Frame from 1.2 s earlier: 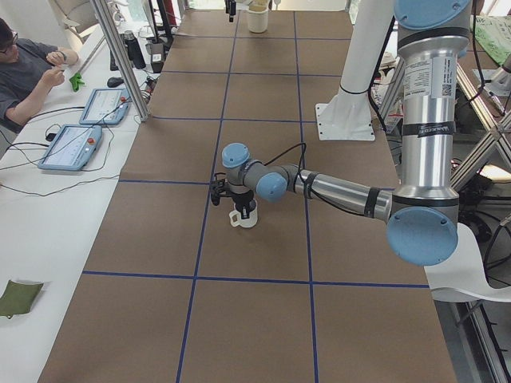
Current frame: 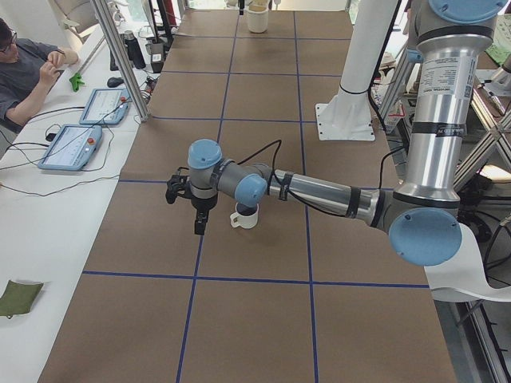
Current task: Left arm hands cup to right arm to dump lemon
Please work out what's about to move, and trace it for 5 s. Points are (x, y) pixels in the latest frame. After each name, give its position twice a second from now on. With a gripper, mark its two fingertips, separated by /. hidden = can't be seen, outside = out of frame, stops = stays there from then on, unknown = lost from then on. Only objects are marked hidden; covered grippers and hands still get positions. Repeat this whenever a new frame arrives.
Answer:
robot's left gripper: (199, 234)/(205, 211) (176, 256)/(188, 231) (178, 267)/(192, 242) (192, 260)/(202, 234) (201, 261)/(212, 235) stops
robot's right gripper: (242, 11)/(240, 3) (248, 6)/outside (247, 5)/outside (248, 6)/outside (249, 4)/outside (251, 2)/outside stops

